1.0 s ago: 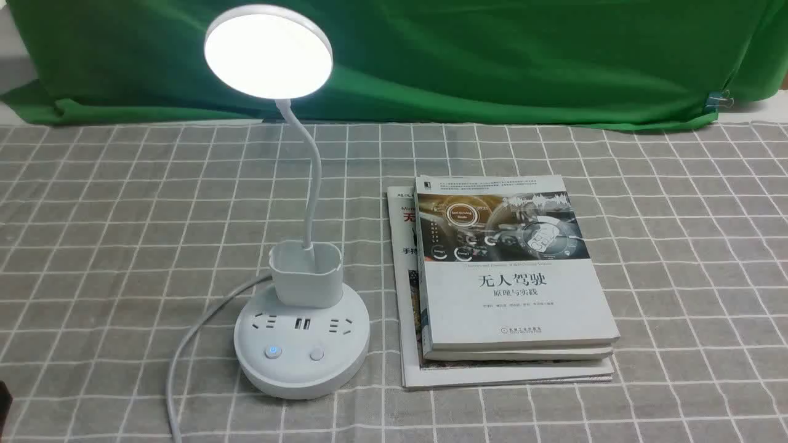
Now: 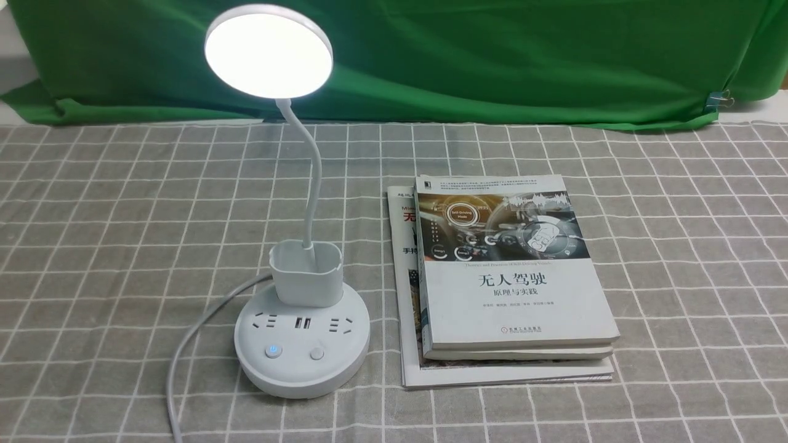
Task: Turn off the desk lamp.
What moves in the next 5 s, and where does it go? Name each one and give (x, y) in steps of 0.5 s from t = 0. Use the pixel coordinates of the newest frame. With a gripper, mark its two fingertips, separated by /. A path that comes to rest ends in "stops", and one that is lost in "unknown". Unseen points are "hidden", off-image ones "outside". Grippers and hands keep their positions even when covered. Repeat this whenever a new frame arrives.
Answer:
robot's left gripper: outside outside (91, 335)/(93, 335) (290, 342)/(292, 343) (317, 339)/(319, 340) (322, 347)/(324, 348) (321, 357)/(323, 357) (322, 344)/(323, 345) (320, 337)/(321, 338) (271, 315)/(273, 315) (220, 331)/(222, 332)

